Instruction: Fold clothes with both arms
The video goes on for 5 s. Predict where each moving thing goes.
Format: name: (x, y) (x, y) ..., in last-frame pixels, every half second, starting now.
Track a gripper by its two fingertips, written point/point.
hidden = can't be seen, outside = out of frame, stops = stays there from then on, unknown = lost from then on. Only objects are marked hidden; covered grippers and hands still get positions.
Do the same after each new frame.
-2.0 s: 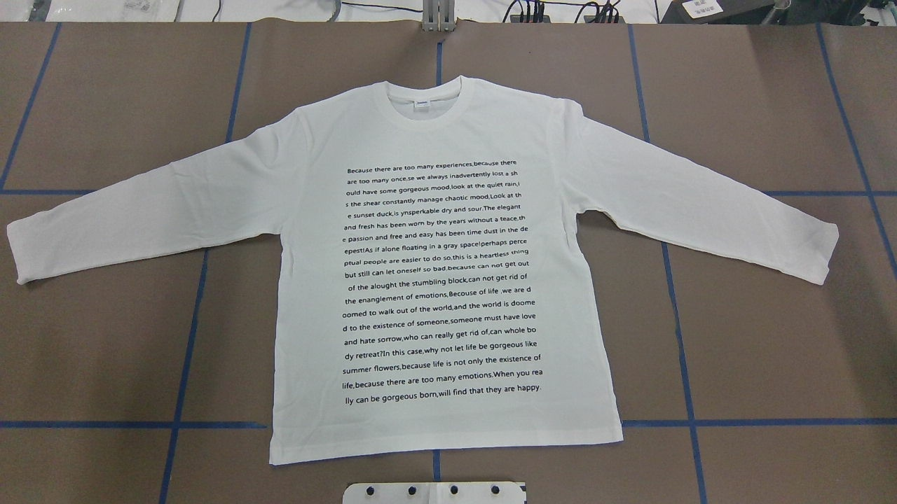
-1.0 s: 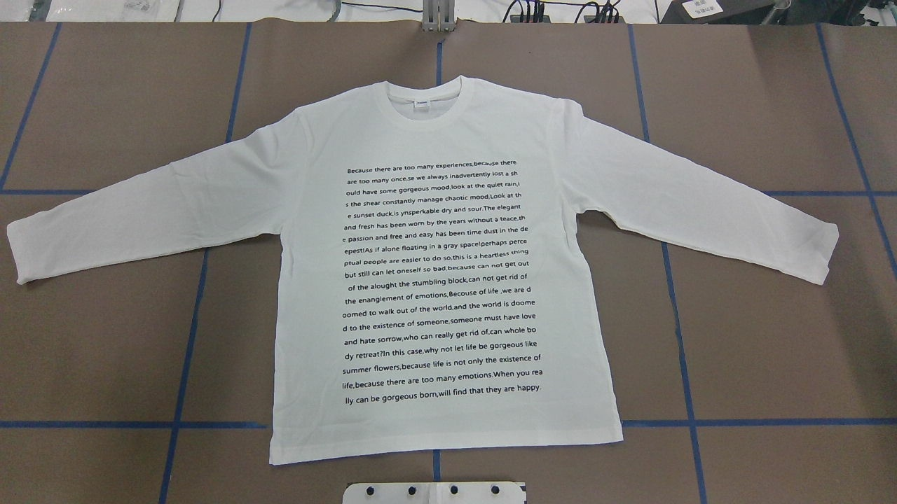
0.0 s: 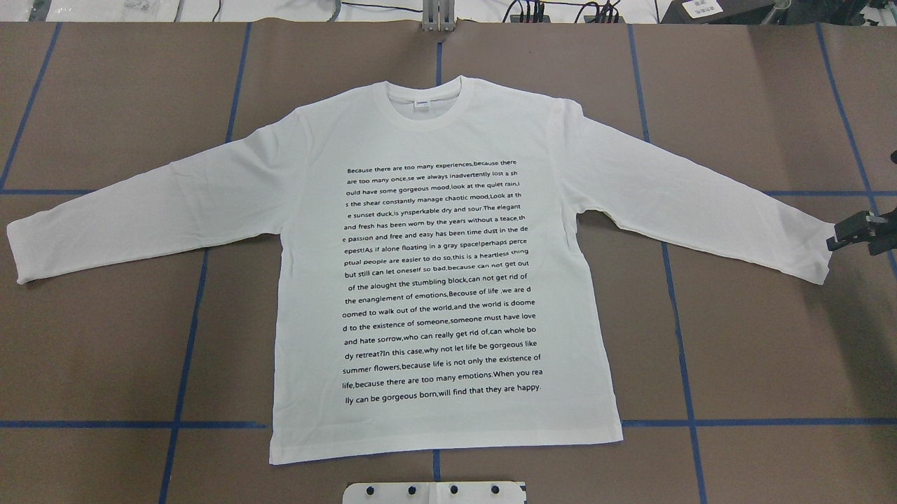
white long-sleeve printed shirt: (432, 258) (432, 258) (432, 258) (432, 258) (432, 258) (432, 258) (430, 258) (422, 258) (410, 259) (404, 260) (399, 261)
robot's right gripper: (831, 245)/(870, 249) (808, 245)/(847, 256) (811, 248)/(848, 259) (808, 247)/(843, 258) (805, 248)/(834, 257) (811, 251)/(819, 254) (808, 246)/(810, 246) (743, 198)/(745, 198) (570, 137)/(571, 138) (382, 121)/(384, 122) (334, 146)/(335, 147)

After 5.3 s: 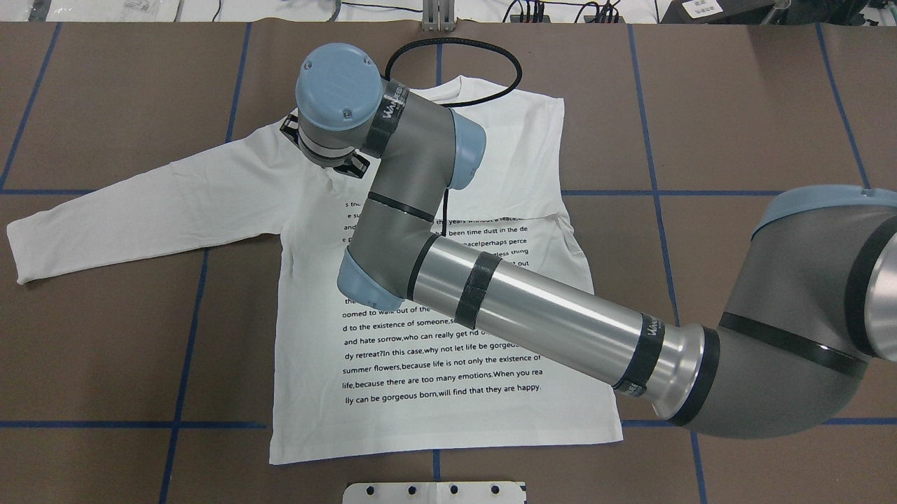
robot's left gripper: outside outside outside outside outside outside/(18, 241) outside/(21, 243) outside/(28, 236) outside/(33, 230) outside/(30, 233) (1, 233)/(26, 235)
robot's right gripper: (322, 160)/(324, 162) (304, 174)/(306, 175) (287, 164)/(321, 182) (333, 153)/(380, 182) (474, 149)/(521, 178) (547, 167)/(597, 191) (553, 168)/(602, 192) (556, 169)/(605, 193) (558, 170)/(608, 194) stops

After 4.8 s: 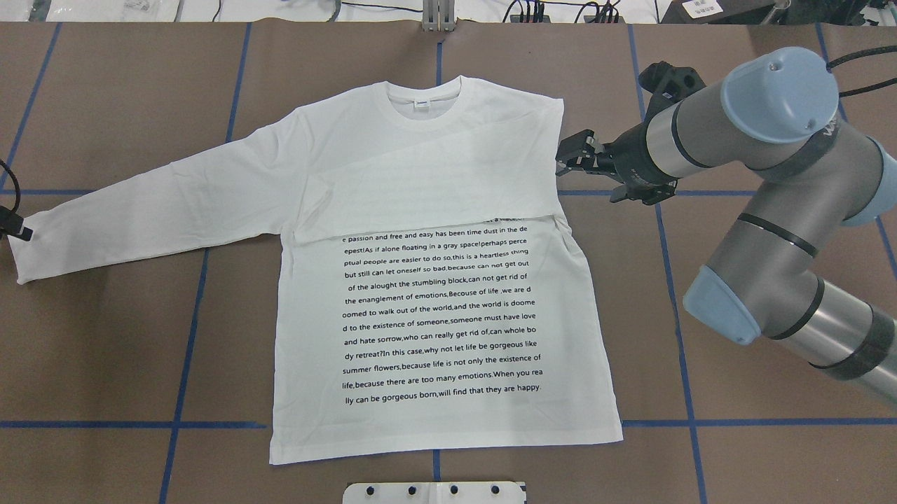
white long-sleeve printed shirt: (395, 262) (395, 262) (397, 262) (408, 263) (429, 269) (439, 274) stops
robot's left gripper: outside/(29, 234) (7, 232)/(20, 233) (25, 221)/(26, 221) (107, 168)/(108, 168) (336, 181)/(337, 181) (496, 136)/(497, 136) (545, 149)/(546, 148) (559, 175)/(561, 173) (553, 196)/(585, 173) (465, 221)/(496, 203) (397, 236)/(430, 221)
robot's right gripper: (560, 171)/(610, 195) (564, 174)/(614, 198) (567, 172)/(617, 196) (606, 146)/(656, 173) (694, 127)/(743, 149) (744, 132)/(793, 150) (751, 133)/(802, 151) (754, 136)/(804, 154) (725, 152)/(775, 170) (623, 221)/(673, 244) (571, 327)/(616, 360)

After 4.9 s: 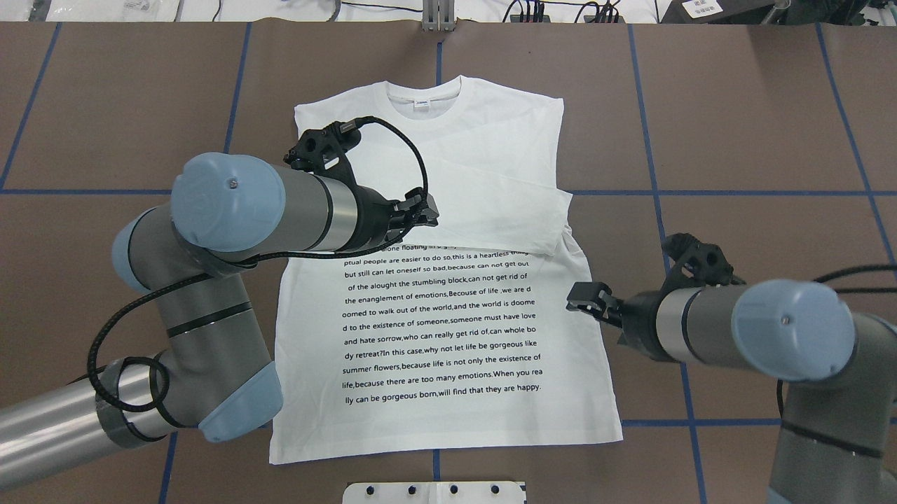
robot's left gripper: (404, 235)/(436, 220) (394, 238)/(428, 223) (390, 234)/(424, 219) (388, 233)/(422, 218) (387, 234)/(421, 219) (386, 233)/(421, 218) (363, 245)/(397, 229) (326, 354)/(361, 338) (269, 410)/(307, 393) (257, 435)/(292, 419) (263, 449)/(293, 436)
robot's right gripper: (573, 305)/(620, 336) (589, 374)/(629, 408) (594, 396)/(628, 425) (594, 405)/(627, 433) (595, 416)/(628, 443) (602, 422)/(622, 439) (611, 430)/(613, 431) (608, 434)/(609, 436) (605, 438)/(607, 439) stops

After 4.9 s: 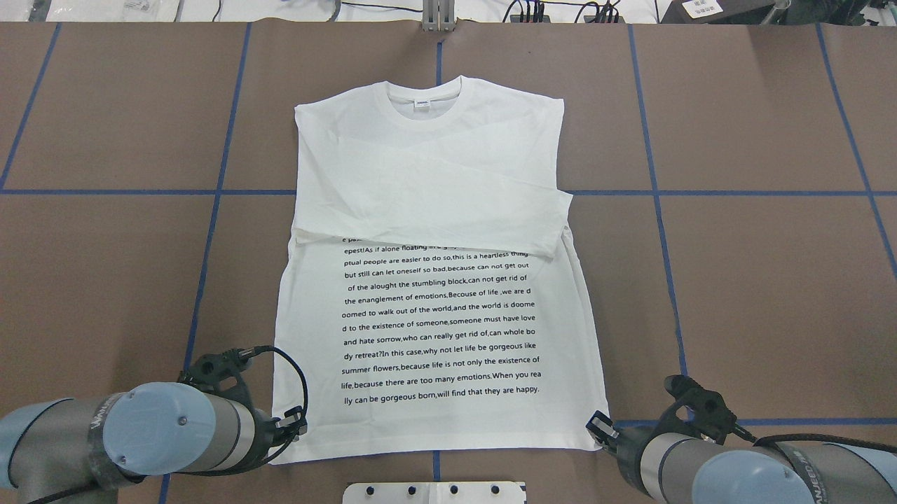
white long-sleeve printed shirt: (437, 276) (437, 276) (437, 276) (435, 282) (433, 308) (435, 278) (437, 246) (438, 227) (438, 215) (439, 203) (438, 199)
robot's left gripper: (263, 446)/(294, 432) (263, 468)/(291, 454) (273, 468)/(280, 465) (272, 470)/(272, 470) outside (264, 420)/(264, 420) (282, 242)/(282, 242) (284, 157)/(284, 157) (299, 120)/(299, 120) (308, 99)/(308, 99) (308, 102)/(309, 102)
robot's right gripper: (602, 438)/(603, 439) (601, 438)/(603, 440) (602, 438)/(603, 439) (599, 450)/(601, 451) (600, 501)/(602, 502) (617, 420)/(618, 421) (596, 298)/(598, 299) (606, 209)/(607, 210) (597, 161)/(599, 162) (591, 145)/(592, 145) (586, 143)/(589, 145)

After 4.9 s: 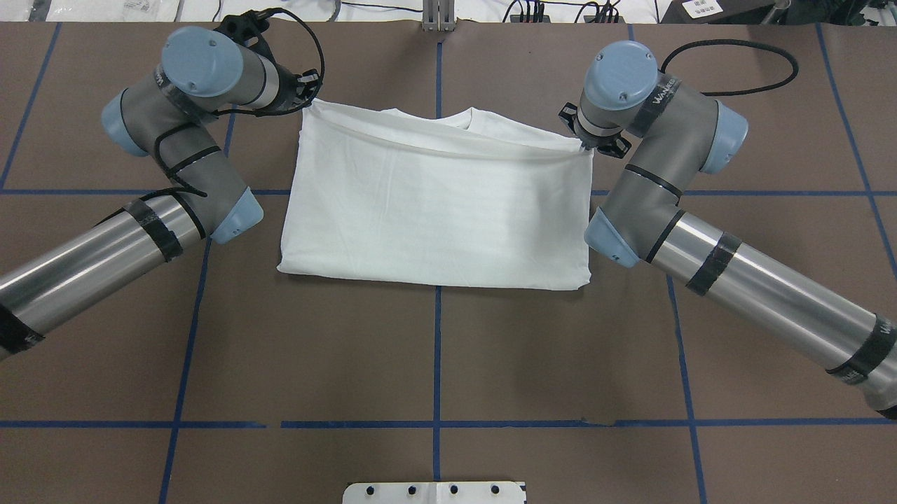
white long-sleeve printed shirt: (439, 199) (437, 200) (437, 200) (437, 200) (437, 200) (437, 200) (454, 227) (486, 278) (517, 329) (532, 351) (539, 356)
robot's left gripper: (308, 102)/(308, 102) (295, 108)/(304, 105) (278, 115)/(295, 110) (276, 116)/(293, 111) (277, 116)/(294, 110) (277, 116)/(294, 110) (276, 115)/(293, 109) (289, 127)/(305, 119) (288, 236)/(307, 223) (321, 346)/(348, 328) (348, 377)/(382, 356)
robot's right gripper: (587, 143)/(589, 145) (573, 126)/(592, 139) (571, 154)/(612, 186) (566, 226)/(601, 265) (567, 247)/(599, 287) (568, 269)/(587, 291) (576, 288)/(576, 288) (600, 360)/(601, 361) (624, 487)/(624, 488) outside outside

